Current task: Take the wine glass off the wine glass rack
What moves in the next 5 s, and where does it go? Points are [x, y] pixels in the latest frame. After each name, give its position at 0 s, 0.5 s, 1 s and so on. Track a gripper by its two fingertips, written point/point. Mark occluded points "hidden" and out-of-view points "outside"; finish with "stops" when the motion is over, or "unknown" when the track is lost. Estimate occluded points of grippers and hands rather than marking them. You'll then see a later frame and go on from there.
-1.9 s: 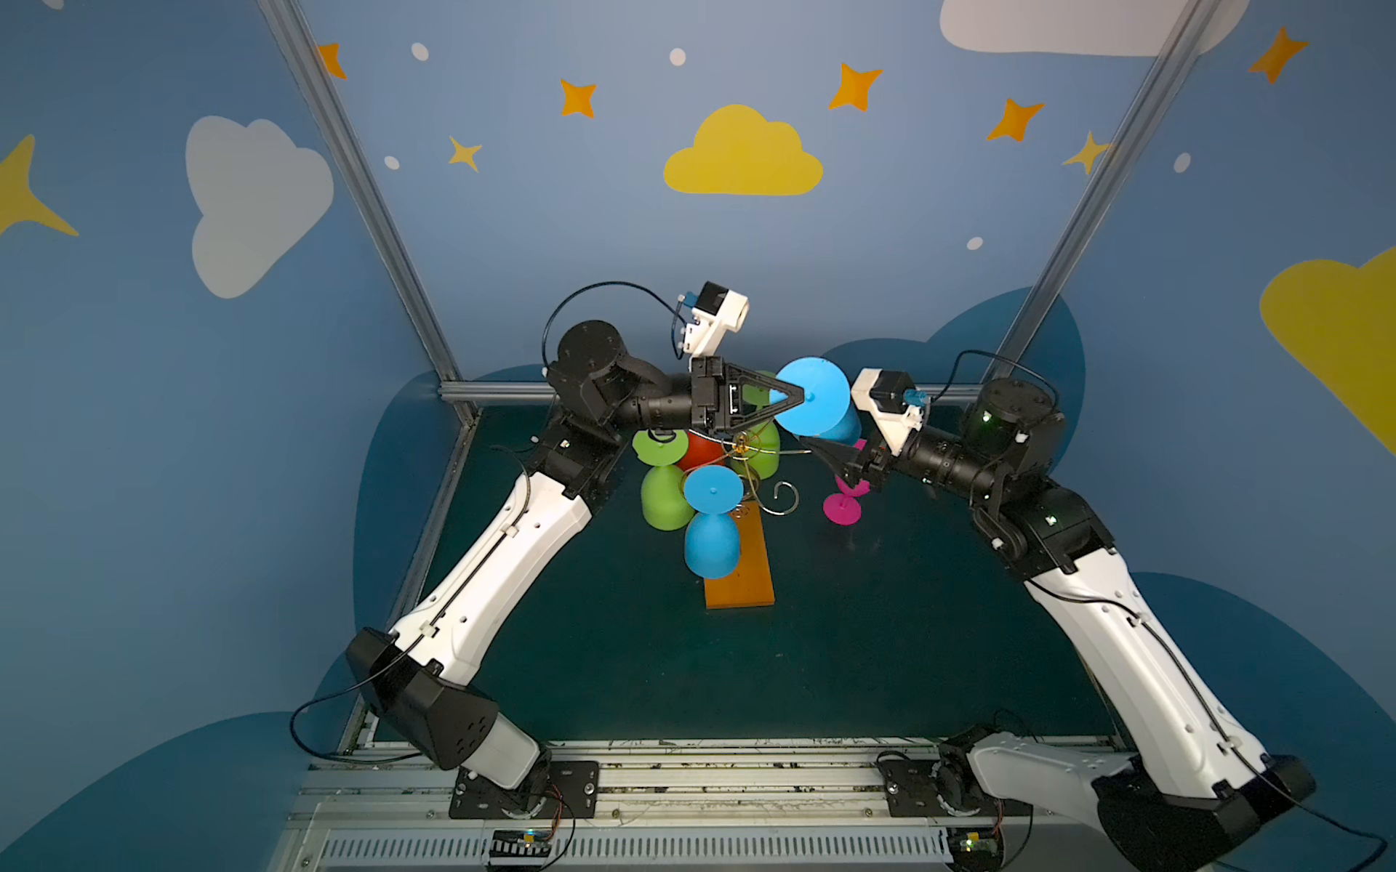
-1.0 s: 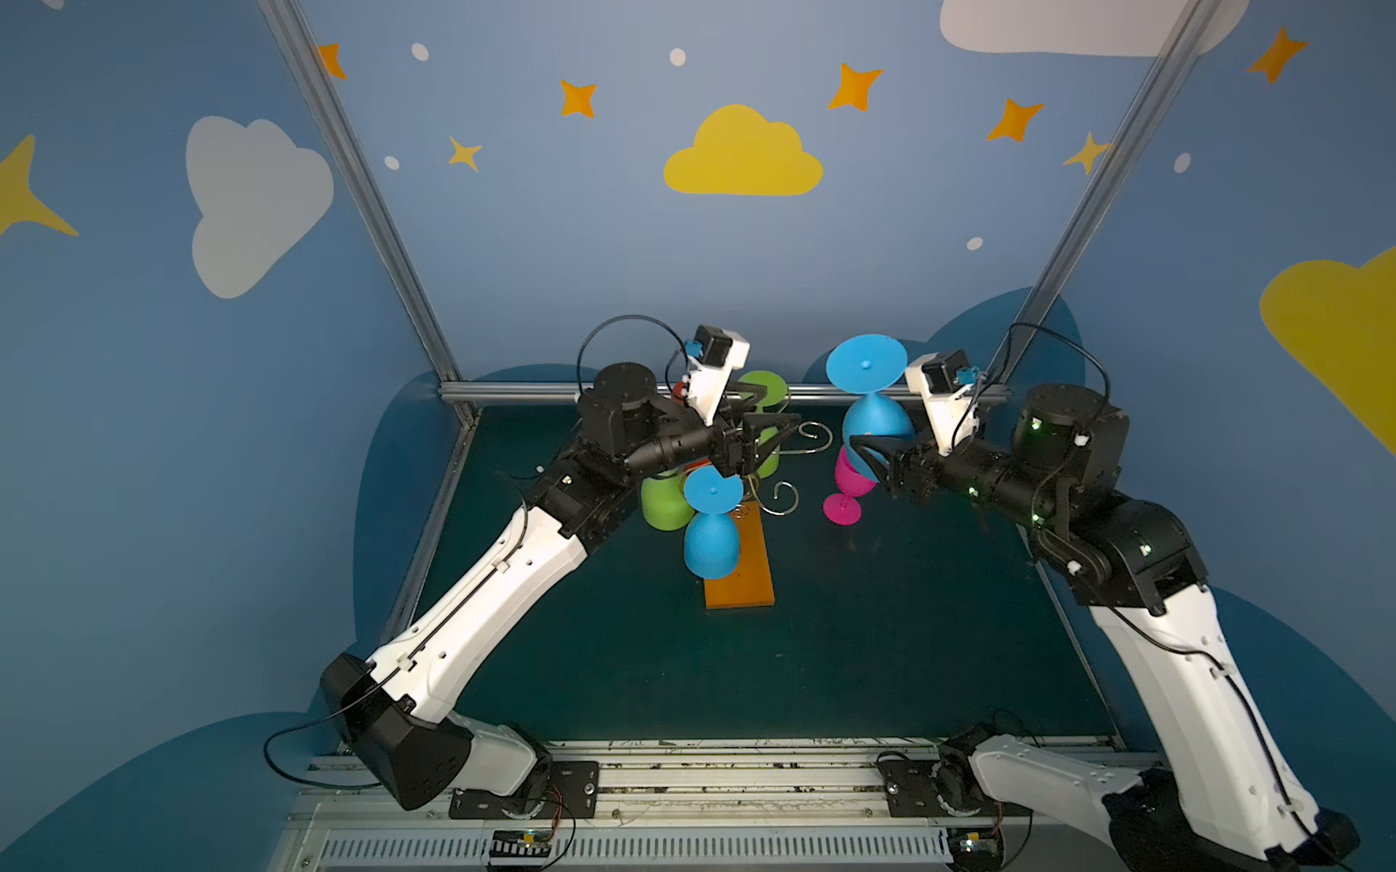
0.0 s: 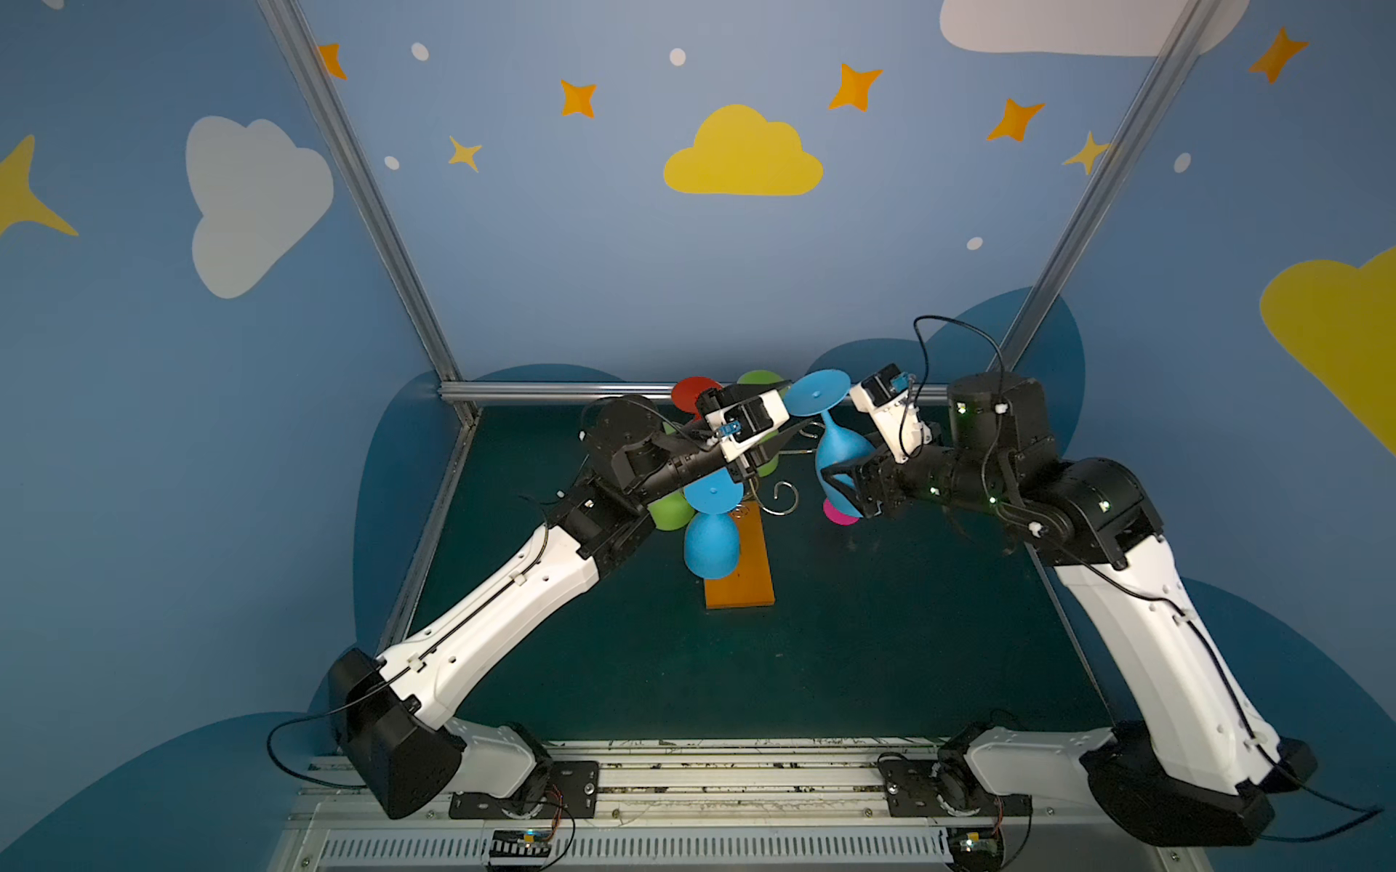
blue plastic wine glass: [840, 453] [836, 462] [840, 464] [835, 443] [835, 451] [848, 448] [869, 461] [915, 544] [920, 549] [927, 509] [914, 487]
robot's left gripper: [789, 383]/[806, 417] [794, 400]/[795, 401] [788, 400]/[788, 401] [756, 389]/[757, 389] [751, 392]/[752, 392] [750, 393]/[751, 394] [638, 370]/[693, 392] [526, 417]/[583, 411] [519, 440]/[574, 430] stops
robot's right gripper: [825, 472]/[859, 446] [820, 474]/[854, 448] [817, 467]/[855, 439] [890, 467]/[925, 440] [883, 464]/[910, 448] [869, 444]/[870, 444] [916, 454]/[916, 454] [956, 543]/[956, 543] [951, 550]/[952, 550] [957, 510]/[957, 510] [940, 478]/[940, 478]

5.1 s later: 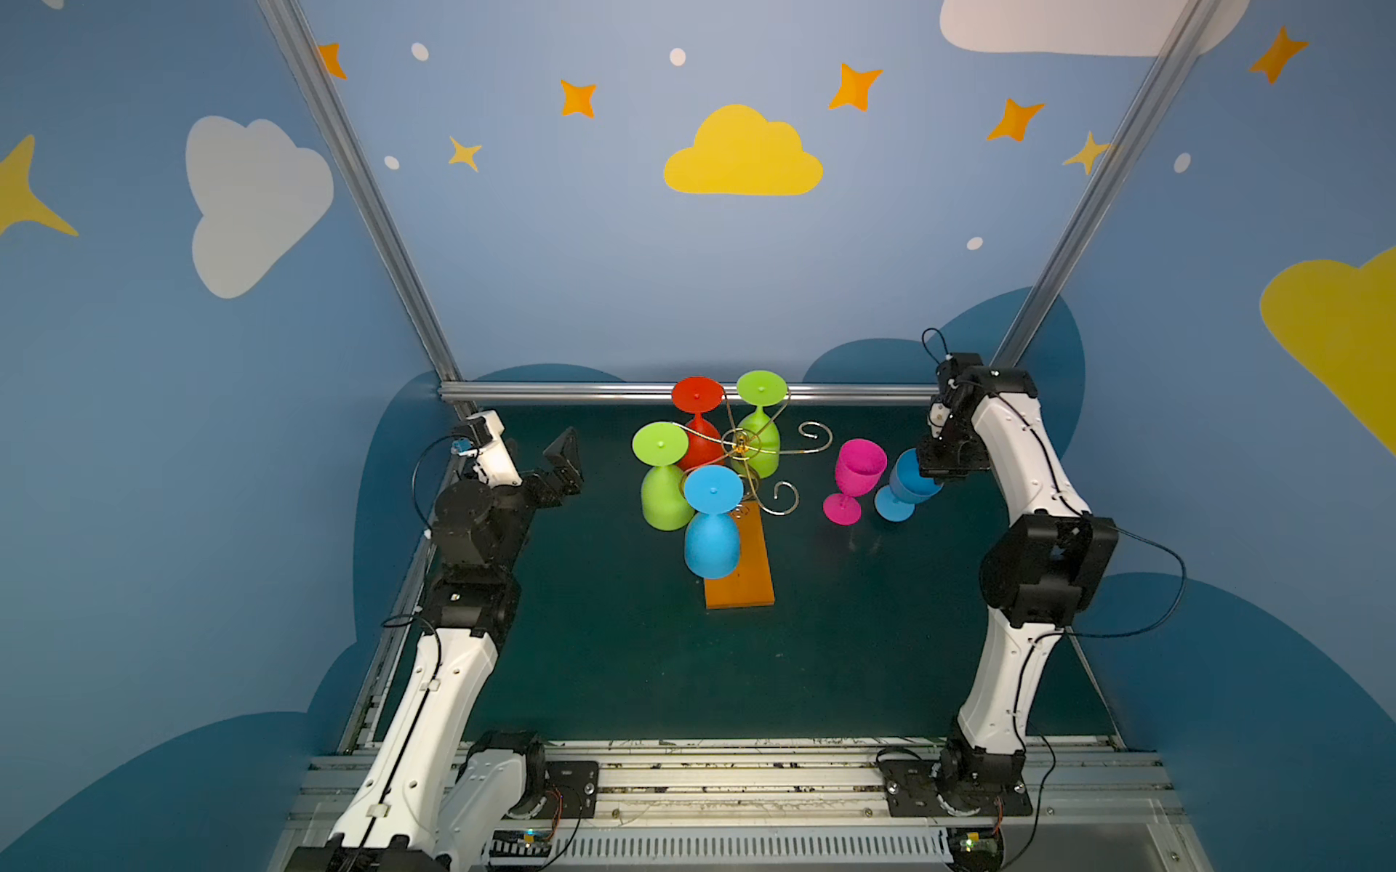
robot's right gripper: [937, 480]/[937, 480] [933, 484]/[933, 484] [922, 478]/[933, 479] [927, 461]/[945, 464] [931, 458]/[949, 463] [876, 510]/[887, 510] [786, 562]/[799, 556] [731, 543]/[747, 541] [724, 523]/[738, 526] [723, 506]/[734, 512] [718, 501]/[727, 507]

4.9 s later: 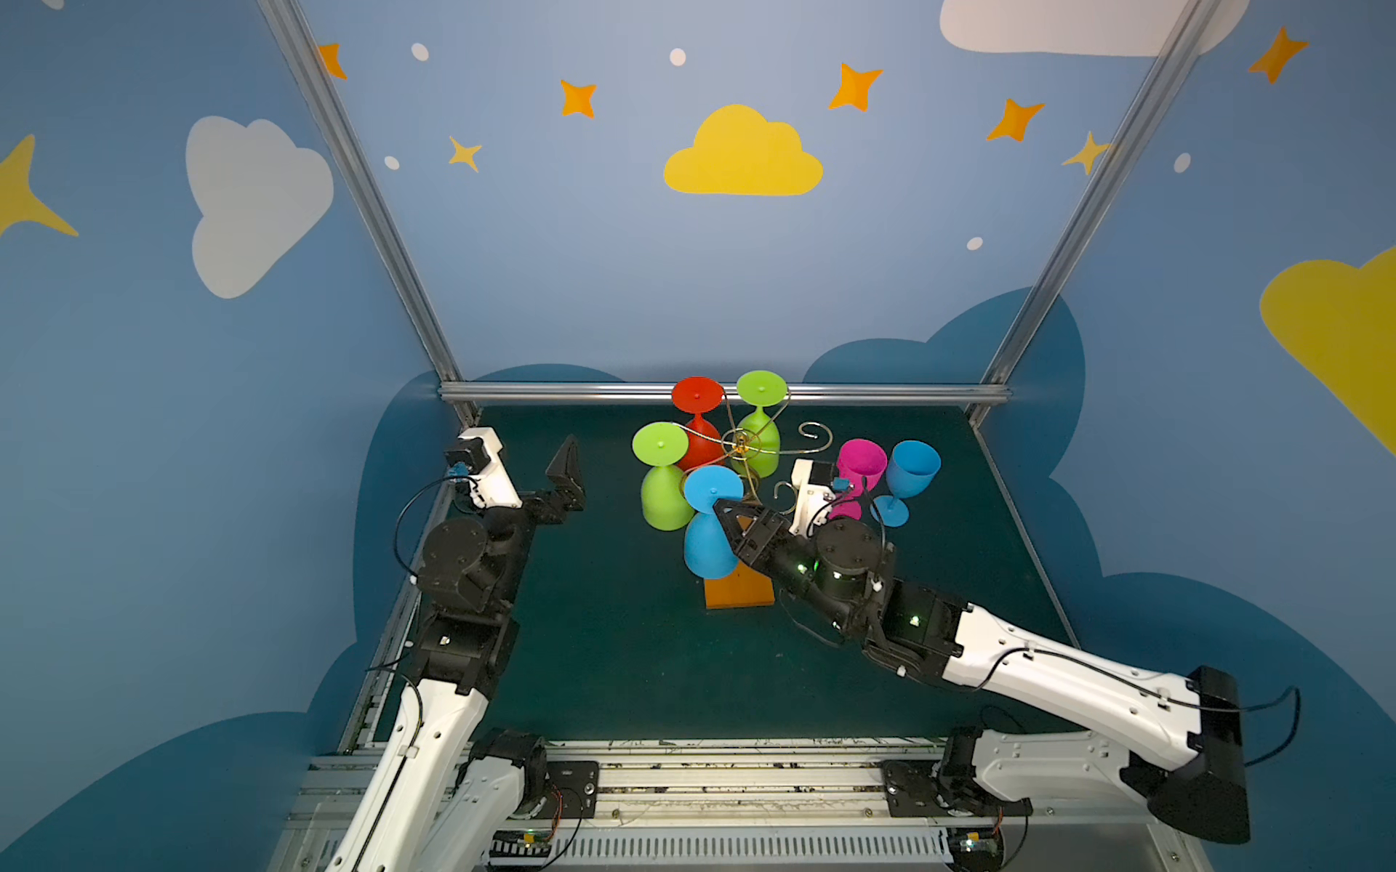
blue plastic wine glass: [711, 525] [711, 517] [711, 499] stops
robot's right gripper: [719, 502]/[729, 508] [720, 500]/[724, 503] [721, 498]/[721, 498] [720, 500]/[720, 500] [722, 499]/[722, 499] [723, 497]/[723, 497] [721, 488]/[721, 488] [718, 490]/[718, 490] [715, 490]/[715, 490] [719, 485]/[719, 485] [720, 479]/[720, 479]

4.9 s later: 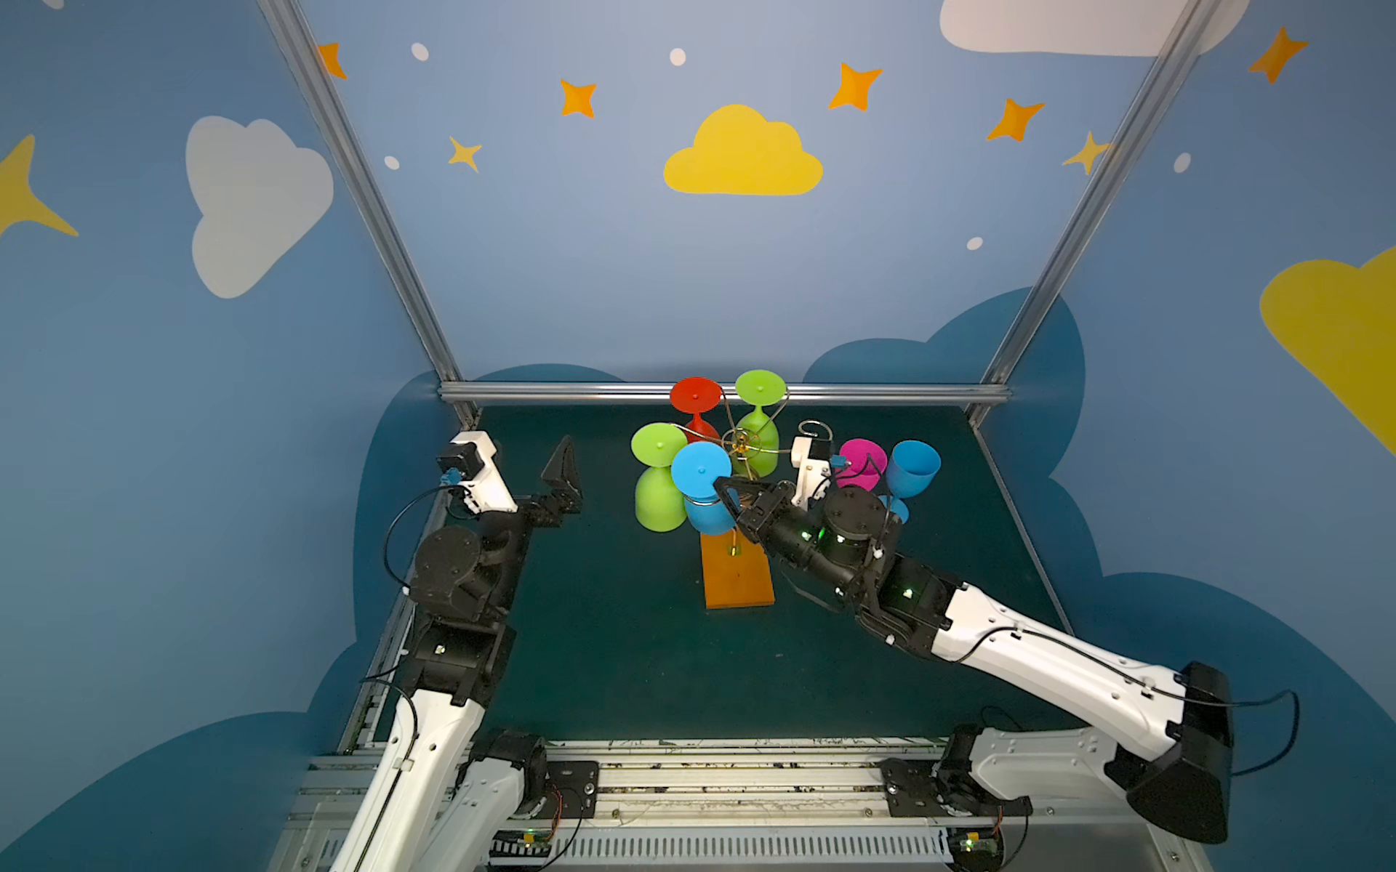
blue plastic wine glass: [707, 490] [716, 489] [726, 492] [734, 517] [775, 555] [846, 561] [875, 497] [891, 445] [852, 435] [818, 426] [810, 421]
robot's left gripper: [501, 442]/[567, 439] [500, 442]/[567, 439] [500, 442]/[567, 439] [500, 442]/[567, 439] [500, 443]/[567, 440] [500, 428]/[562, 421] [590, 389]/[624, 389] [691, 398]/[705, 404] [754, 407]/[763, 416] [777, 420]/[783, 430] [782, 425]/[783, 429]
robot's right gripper: [720, 480]/[720, 480] [728, 479]/[728, 479] [740, 483]/[740, 483] [743, 510]/[744, 510] [781, 553]/[781, 553] [868, 572]/[868, 572] [902, 519]/[902, 519] [888, 461]/[888, 461] [840, 448]/[840, 448] [821, 449]/[821, 449] [817, 442]/[817, 442]

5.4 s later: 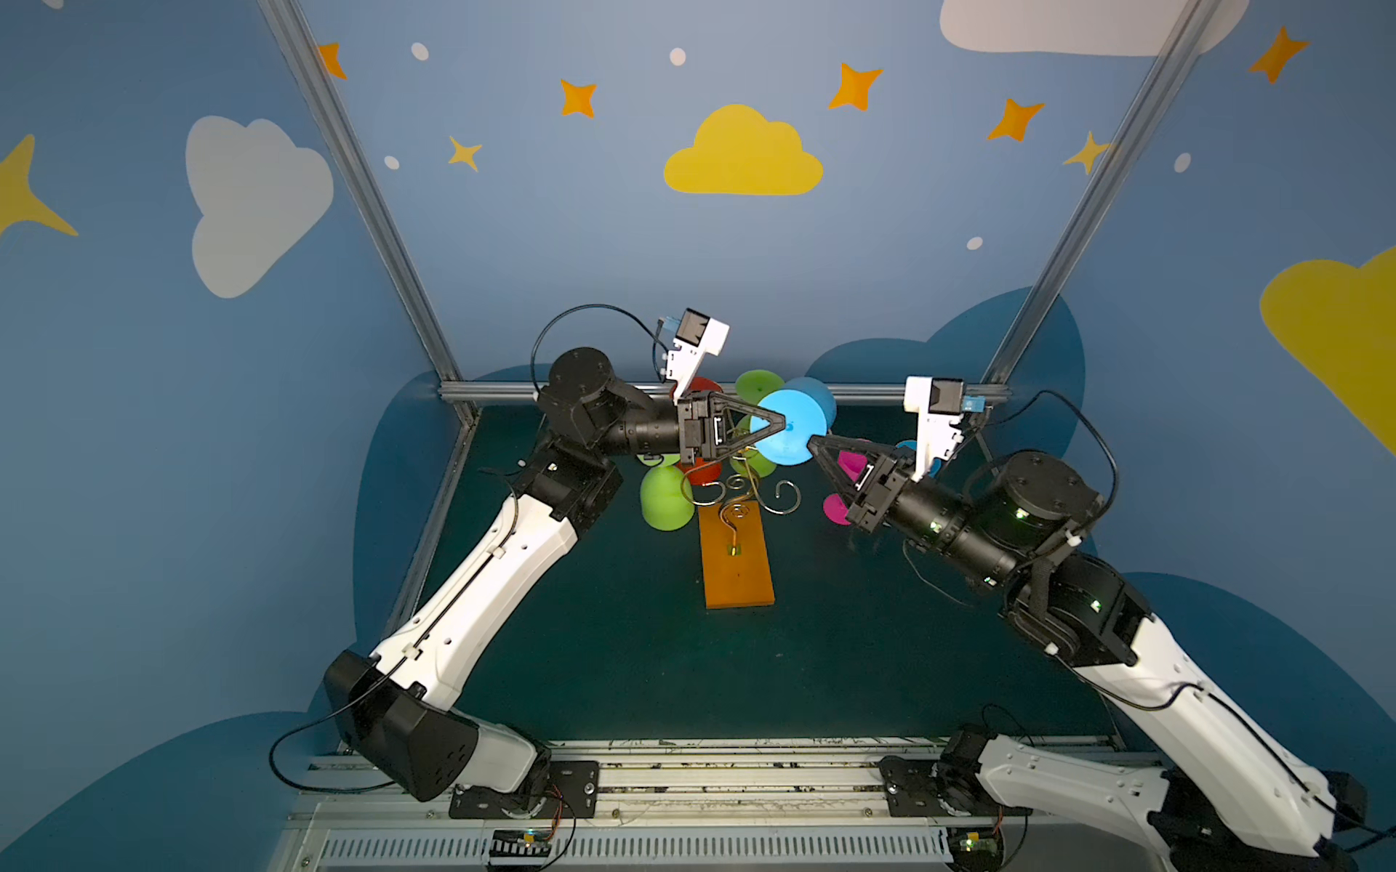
blue plastic wine glass: [796, 421] [780, 405] [773, 397] [774, 396] [772, 393] [777, 395] [786, 396] [794, 397] [828, 409] [829, 419] [814, 429]
robot's left gripper: [780, 420]/[780, 420] [757, 387]/[757, 387] [754, 383]/[754, 383] [753, 383]/[753, 382] [752, 379]/[752, 378] [753, 377]/[753, 377] [753, 375]/[753, 375] [754, 385]/[750, 369] [728, 359]/[747, 367] [724, 356]/[748, 389] [747, 364]/[766, 398]
robot's right gripper: [814, 439]/[814, 439] [845, 457]/[885, 431] [805, 447]/[853, 399] [776, 443]/[810, 392] [768, 430]/[797, 386] [772, 437]/[804, 390] [759, 430]/[791, 383] [773, 436]/[803, 401] [828, 443]/[867, 413] [824, 459]/[863, 433] [798, 468]/[834, 443]

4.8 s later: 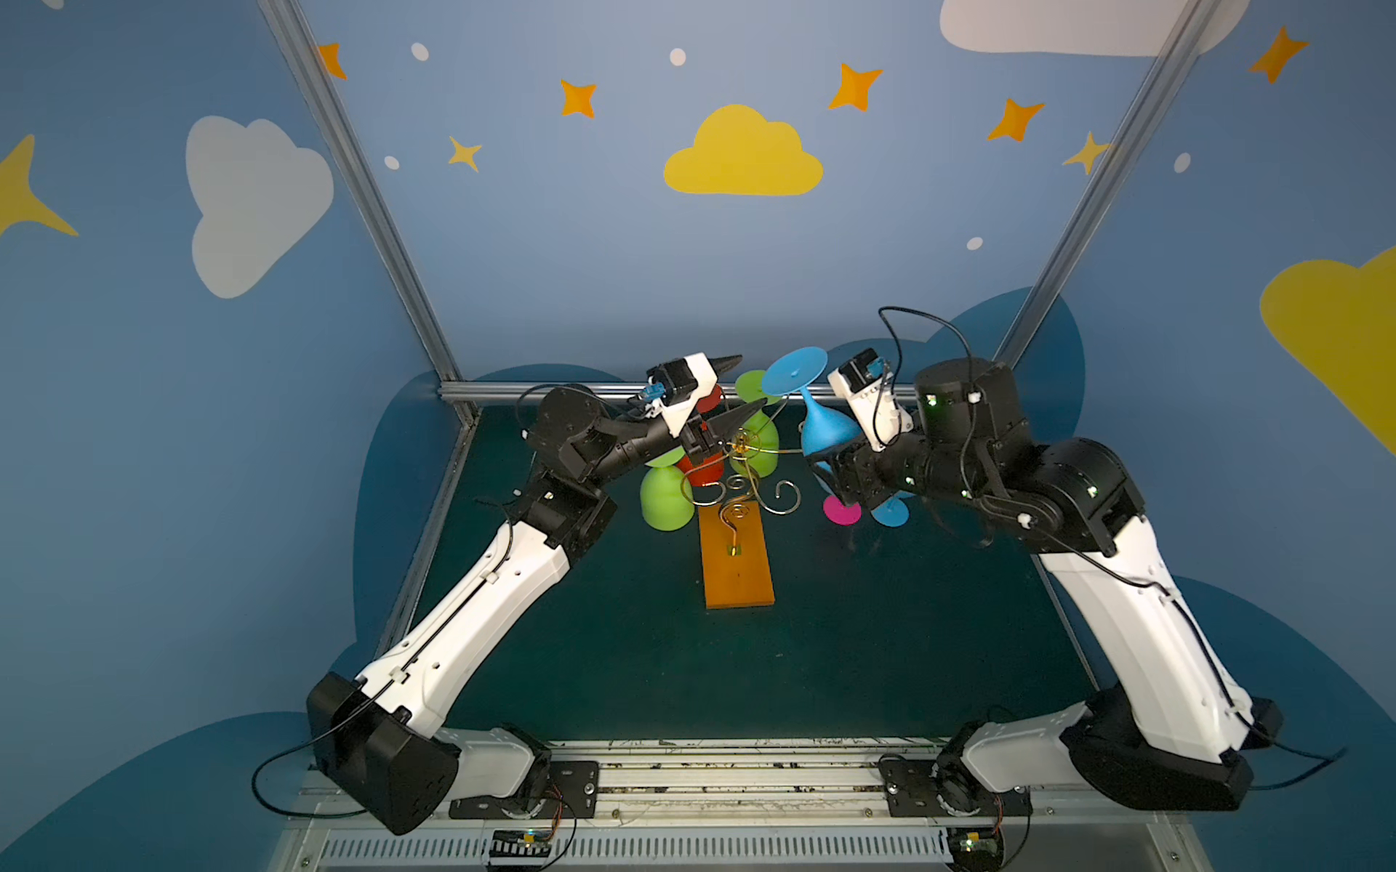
blue plastic wine glass: [820, 423] [808, 435] [801, 441] [807, 441] [816, 432] [811, 436] [814, 440] [856, 453] [921, 482] [934, 516] [947, 549]
robot's left gripper: [740, 359]/[761, 396] [753, 371]/[766, 395] [761, 380]/[769, 396] [757, 381]/[758, 383] [736, 382]/[737, 382] [736, 397]/[736, 397] [738, 406]/[738, 406] [702, 386]/[742, 411] [561, 383]/[617, 388] [528, 423]/[580, 413] [526, 429]/[578, 420]
robot's right gripper: [809, 459]/[847, 434] [795, 469]/[831, 444] [788, 474]/[823, 449] [788, 469]/[825, 446] [828, 458]/[867, 427] [893, 472]/[919, 453] [846, 448]/[850, 445] [880, 441]/[880, 441] [991, 513]/[992, 513] [962, 554]/[962, 554] [977, 551]/[978, 551]

